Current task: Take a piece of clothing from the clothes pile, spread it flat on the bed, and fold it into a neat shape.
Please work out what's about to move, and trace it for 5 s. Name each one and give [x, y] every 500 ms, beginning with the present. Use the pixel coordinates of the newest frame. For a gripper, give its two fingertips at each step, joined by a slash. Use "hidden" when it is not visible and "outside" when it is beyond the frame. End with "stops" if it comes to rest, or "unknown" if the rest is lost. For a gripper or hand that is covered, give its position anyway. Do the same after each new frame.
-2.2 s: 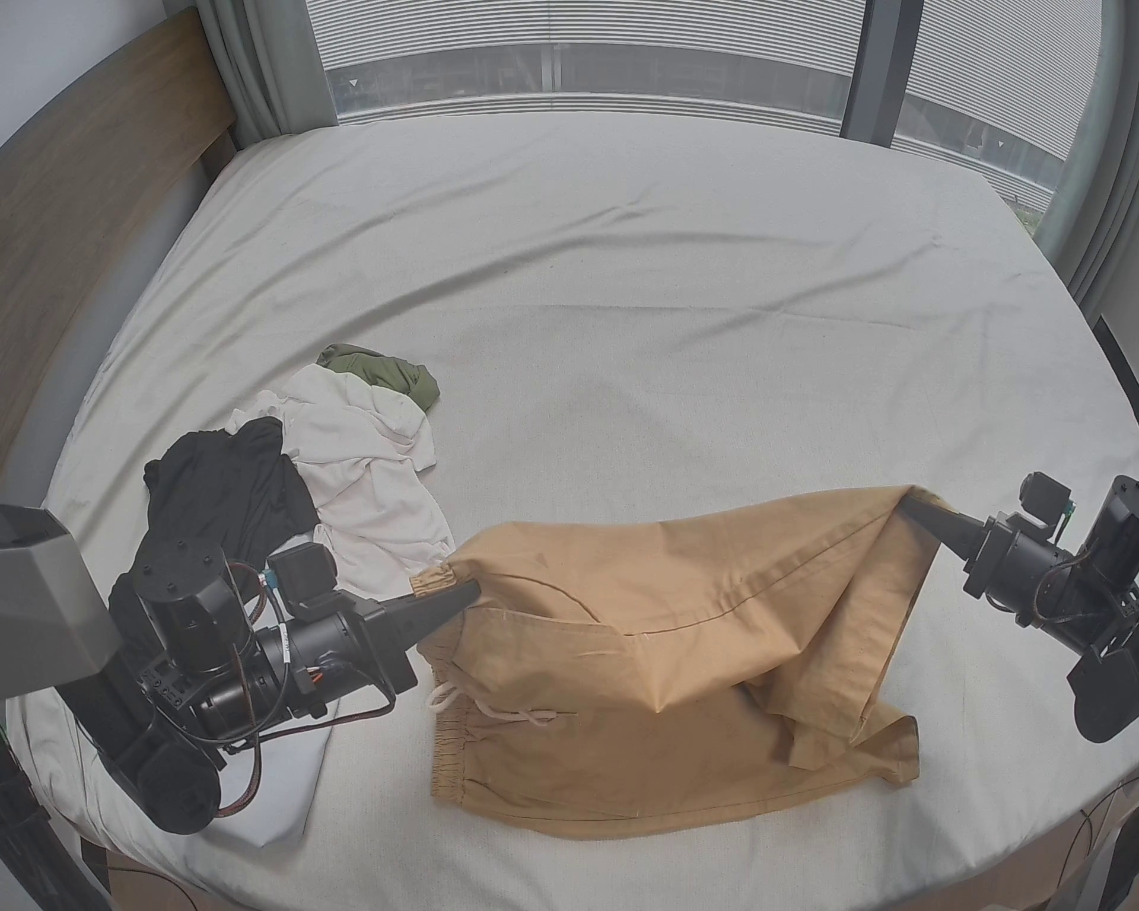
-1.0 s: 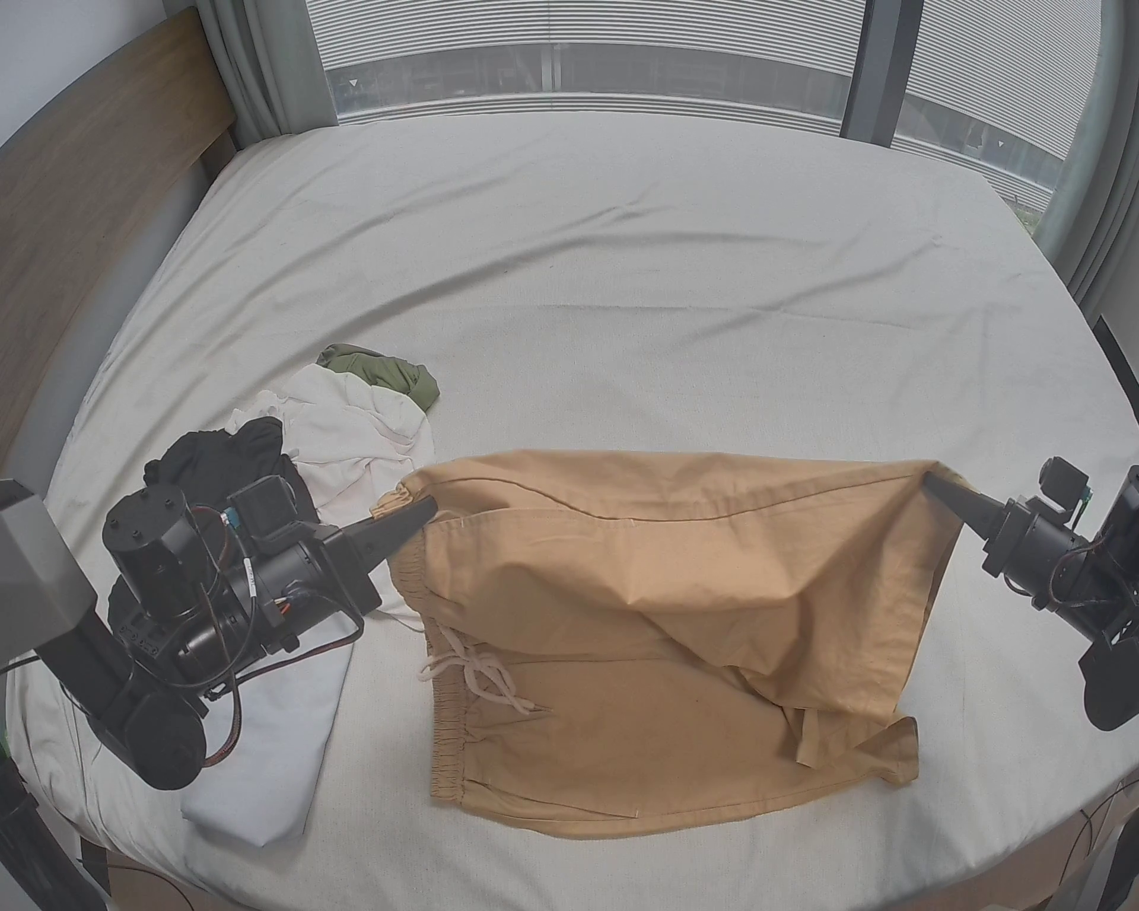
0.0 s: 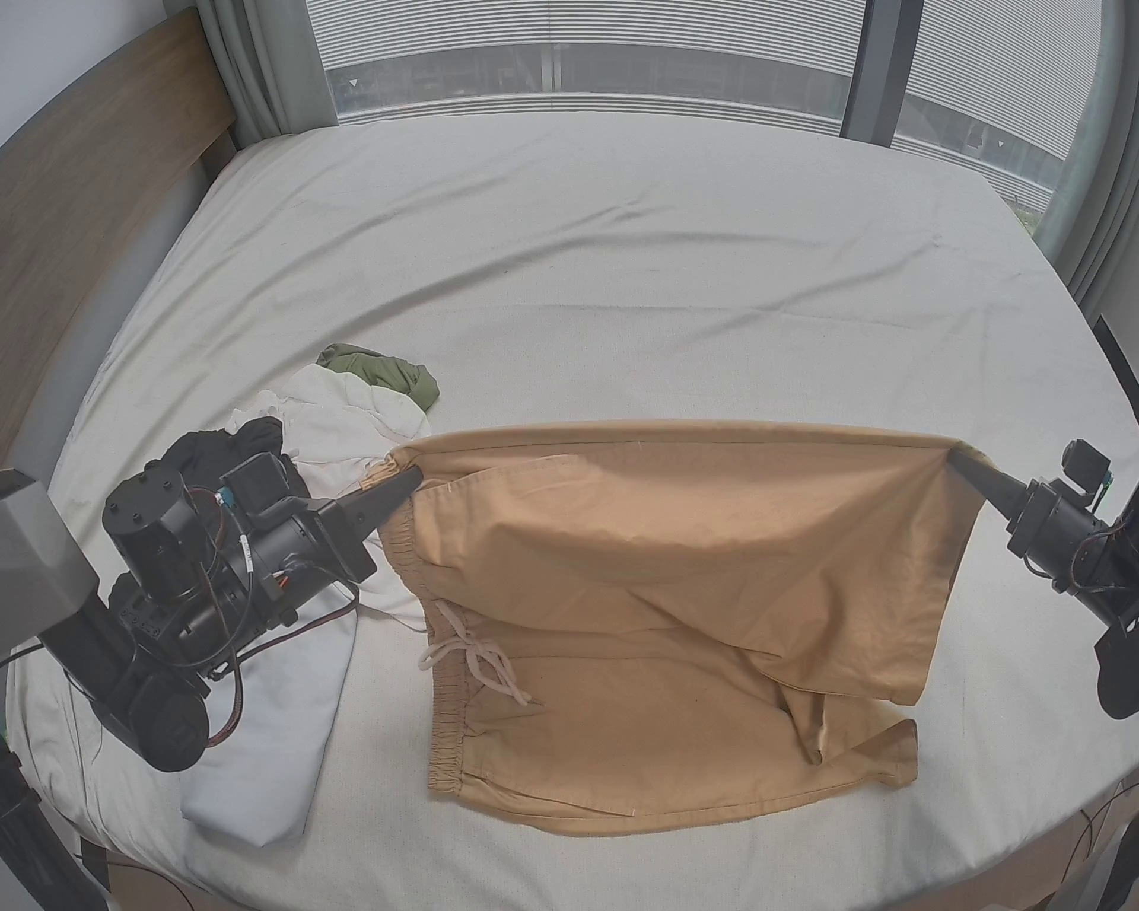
robot's left gripper: [411, 472]/[414, 472] [406, 474]/[410, 474] [406, 475]/[409, 475] [407, 466]/[411, 466] [416, 451]/[419, 451] [422, 450]/[425, 449] [427, 438]/[431, 437] [431, 439]/[434, 438] [432, 439]/[435, 437] [424, 450]/[447, 439] [407, 450]/[460, 422]
robot's right gripper: [957, 449]/[958, 449] [960, 443]/[961, 443] [968, 431]/[969, 431] [966, 432]/[966, 433] [947, 420]/[948, 420] [928, 403]/[929, 404] [915, 395]/[916, 395] [902, 390]/[903, 391] [889, 398]/[890, 399] [883, 402]/[884, 403] [874, 422]/[894, 438]

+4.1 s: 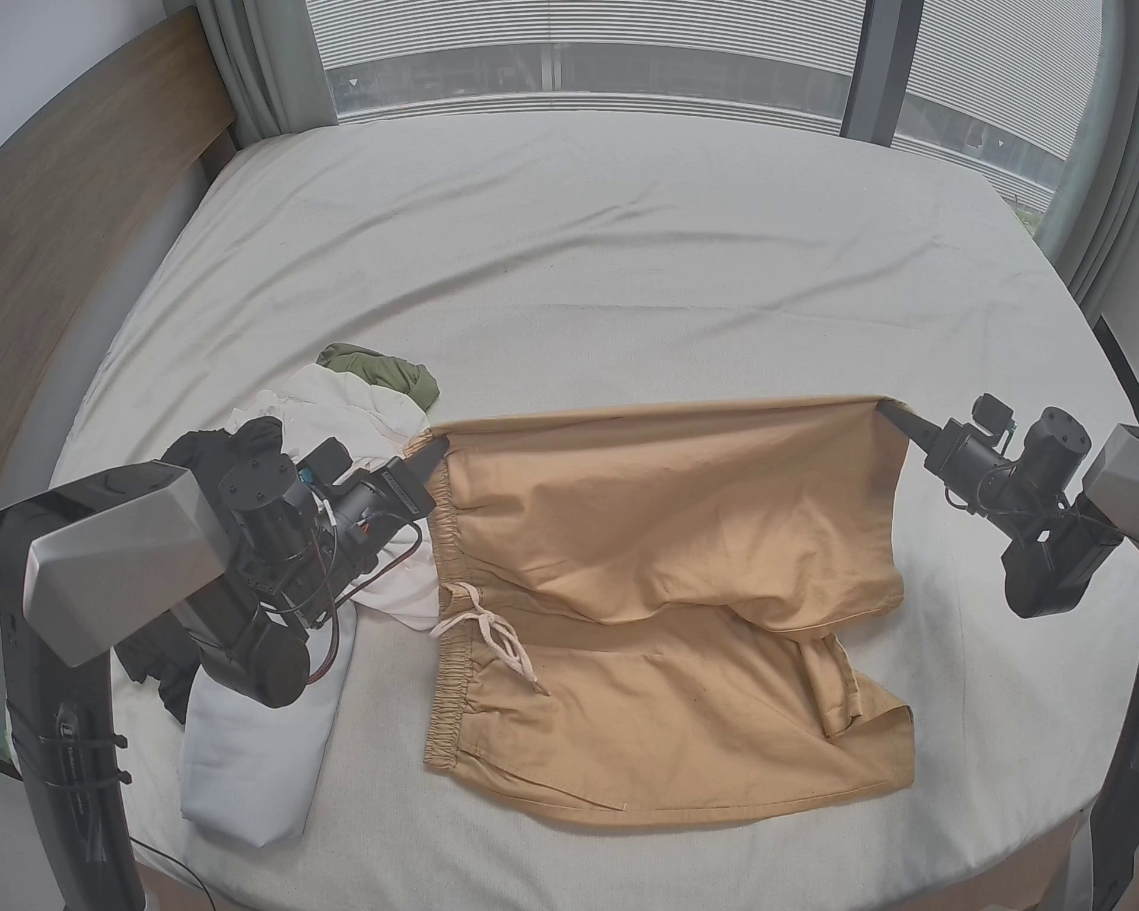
robot's left gripper: [433, 441]/[436, 439] [418, 451]/[460, 430] [405, 453]/[458, 424] [401, 503]/[456, 487] [395, 528]/[455, 523] [397, 548]/[461, 555] [401, 559]/[465, 567] [401, 564]/[466, 573] [404, 565]/[469, 575] stops
robot's right gripper: [887, 399]/[888, 400] [880, 401]/[885, 404] [877, 436]/[897, 453] [881, 550]/[916, 534] [870, 608]/[908, 581] [851, 666]/[891, 626] [837, 706]/[878, 664] [826, 730]/[867, 688] [843, 706]/[847, 702] [874, 666]/[877, 664] [890, 651]/[893, 649]

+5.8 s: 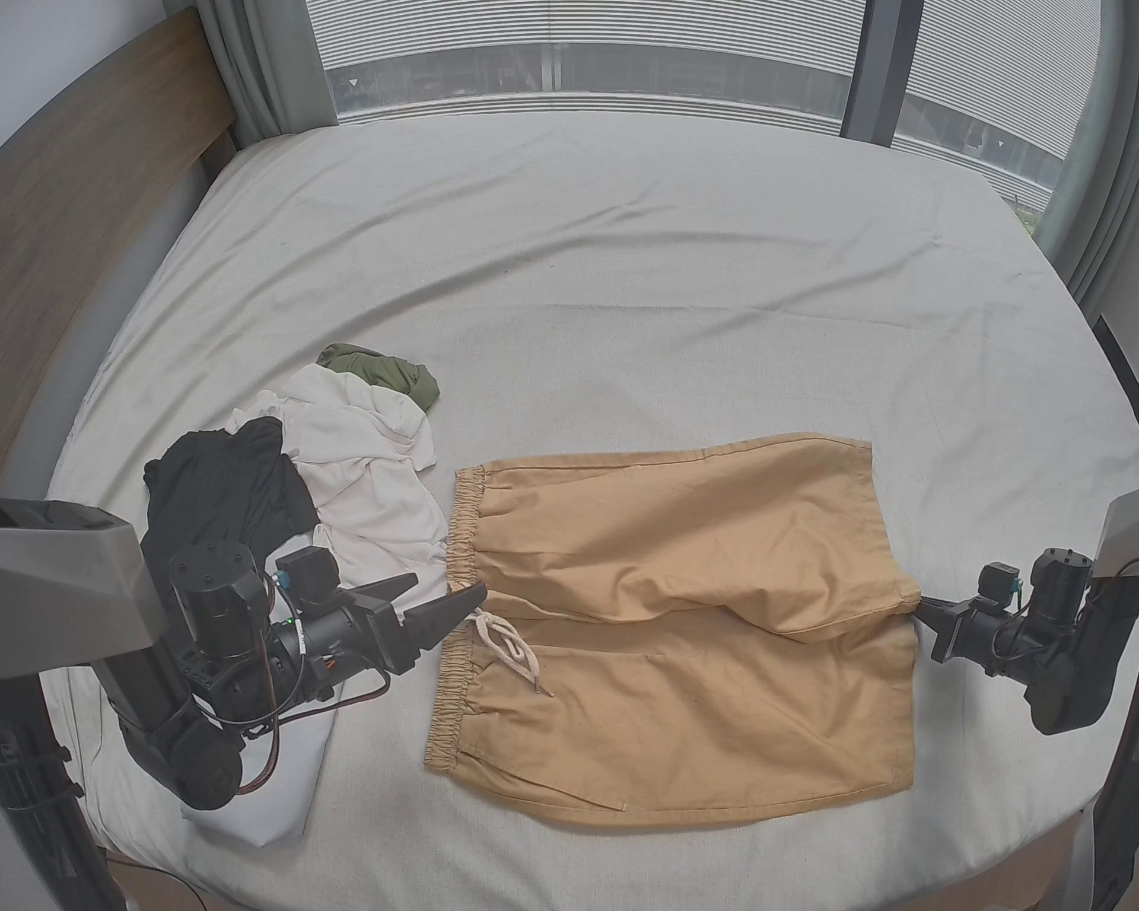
robot's left gripper: [415, 577]/[480, 588] [410, 595]/[475, 606] [402, 668]/[463, 691] [396, 728]/[458, 753] [402, 759]/[464, 784] [408, 767]/[470, 790] [424, 760]/[480, 782] [452, 771]/[456, 772] [432, 756]/[482, 775] [448, 753]/[464, 759] [455, 757]/[460, 759]
robot's right gripper: [907, 595]/[910, 594] [888, 594]/[931, 581] [919, 542]/[962, 532] [929, 519]/[972, 508] [927, 517]/[970, 506] [924, 518]/[968, 506] [924, 519]/[967, 507] [921, 527]/[965, 514] [919, 530]/[963, 517] [918, 533]/[962, 520] [895, 621]/[941, 598]

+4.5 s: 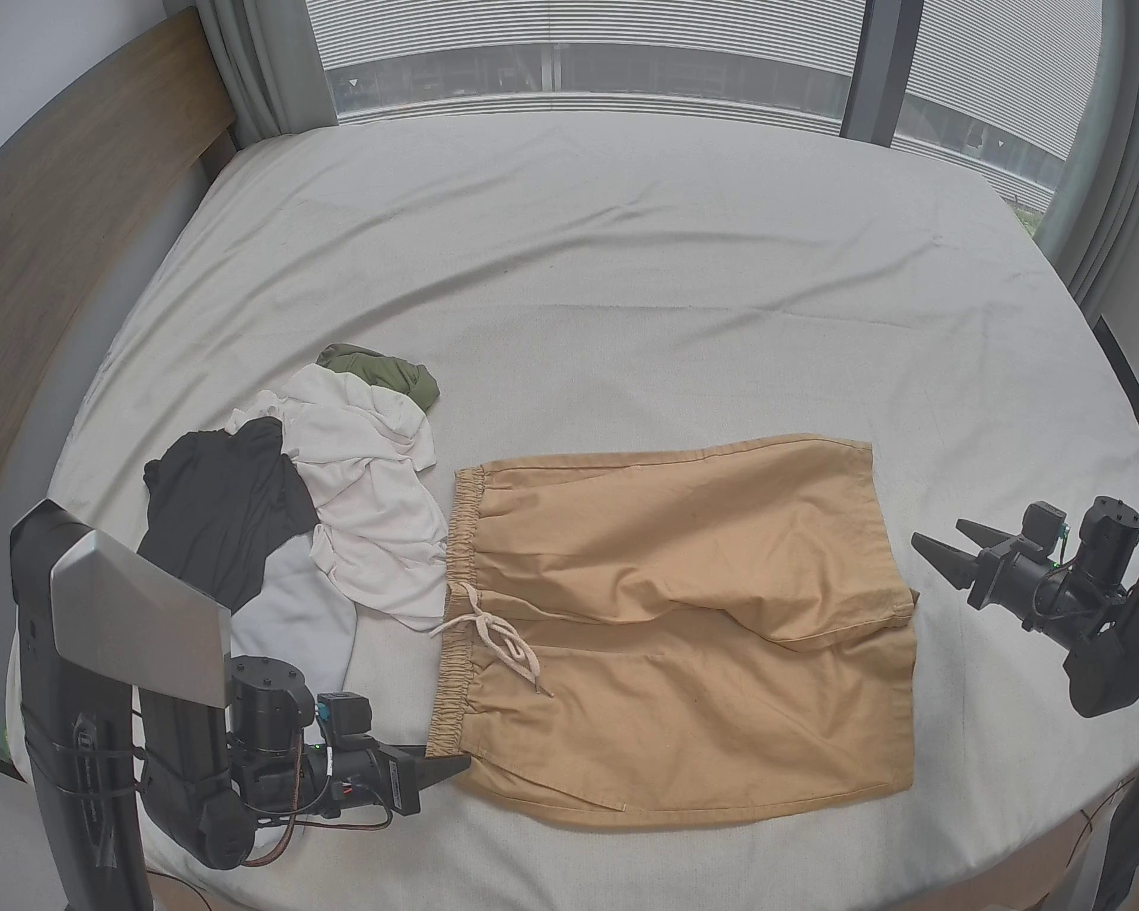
tan shorts: [678, 632] [678, 632] [678, 632] [678, 632] [679, 632] [679, 633] [680, 633] [679, 636] [678, 643] [678, 651] [678, 660]
robot's left gripper: [448, 753]/[464, 759] [455, 757]/[460, 759] [455, 758]/[460, 760] [456, 759]/[461, 761] [456, 759]/[460, 761] [456, 760]/[461, 762] [458, 761]/[462, 763] [450, 775]/[455, 777] [435, 778]/[440, 780] [431, 781]/[435, 783] [426, 789]/[431, 791]
robot's right gripper: [918, 533]/[962, 520] [895, 621]/[941, 598] [891, 727]/[939, 695] [884, 767]/[931, 736] [874, 786]/[920, 758] [866, 785]/[911, 756] [887, 775]/[890, 773] [883, 782]/[885, 780] [883, 801]/[885, 799] [886, 812]/[889, 810] [889, 822]/[891, 820]

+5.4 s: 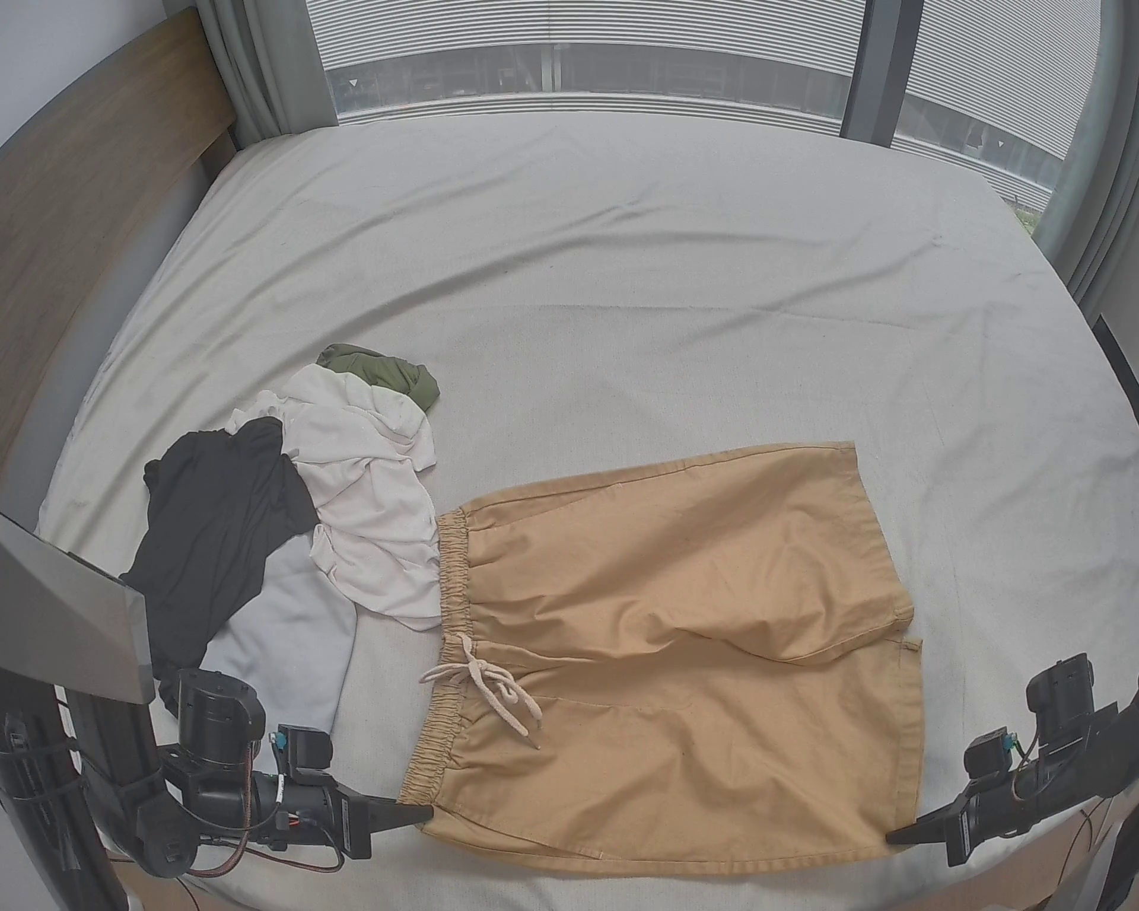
tan shorts: [678, 667] [679, 662] [679, 648] [675, 625] [679, 597] [678, 578] [684, 571] [691, 567] stops
robot's left gripper: [425, 811]/[429, 813] [427, 763]/[431, 765] [439, 747]/[443, 748] [440, 714]/[444, 716] [431, 650]/[435, 651] [430, 626]/[434, 626] [429, 612]/[433, 611] [428, 596]/[432, 595] [425, 582]/[429, 581] [425, 577]/[429, 575] [431, 569]/[435, 567]
robot's right gripper: [889, 837]/[892, 835] [891, 809]/[893, 807] [906, 733]/[907, 731] [917, 667]/[919, 665] [927, 590]/[928, 589] [929, 542]/[931, 542] [934, 518]/[935, 518] [948, 489]/[949, 489] [951, 478]/[953, 478] [953, 466]/[954, 466] [944, 474]/[945, 474]

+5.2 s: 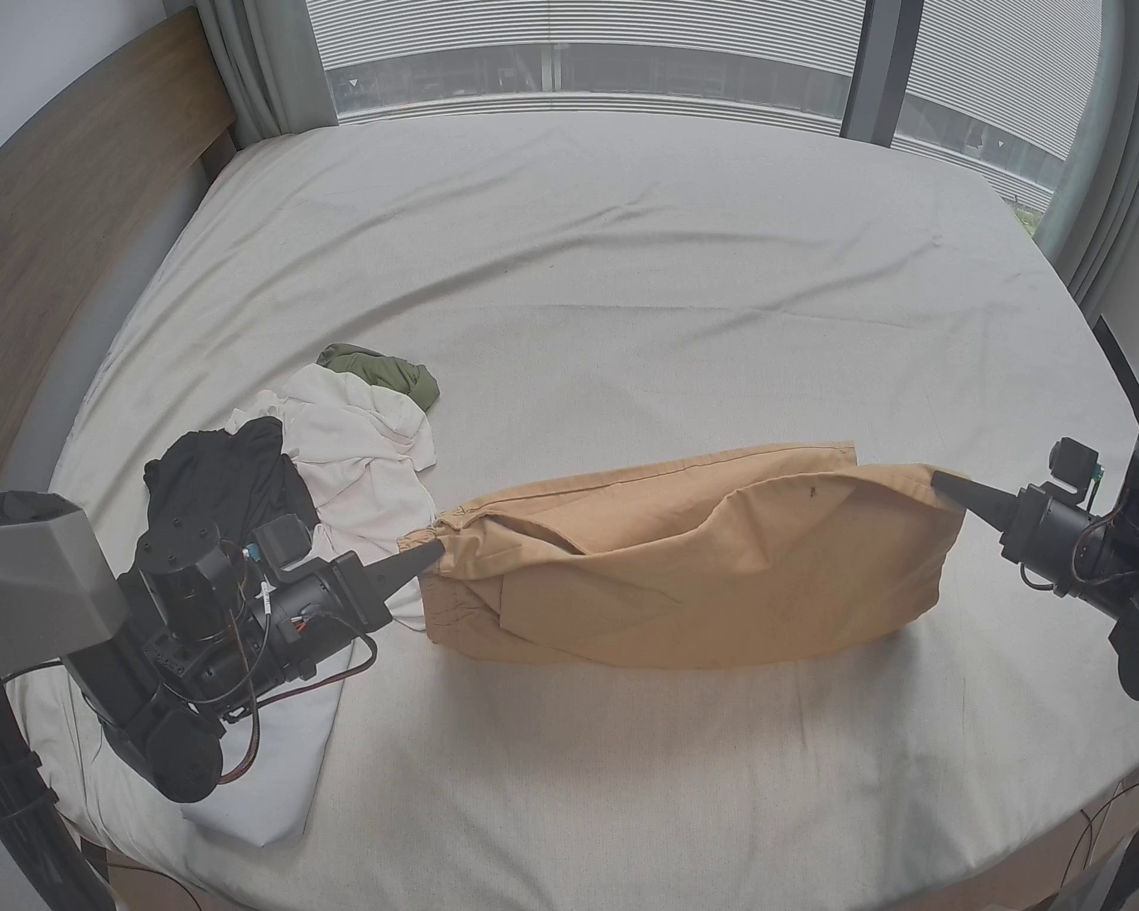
robot's left gripper: [436, 543]/[440, 541] [450, 528]/[454, 526] [450, 517]/[454, 515] [441, 509]/[445, 506] [443, 515]/[447, 513] [434, 522]/[456, 509] [403, 493]/[451, 453] [412, 509]/[461, 473] [412, 523]/[464, 491] stops
robot's right gripper: [936, 470]/[937, 470] [915, 435]/[917, 436] [906, 424]/[907, 426] [901, 418]/[902, 419] [894, 422]/[896, 423] [889, 422]/[896, 427] [884, 428]/[916, 452] [901, 482]/[933, 505] [896, 544]/[928, 568] [874, 582]/[908, 603] [842, 607]/[877, 624]

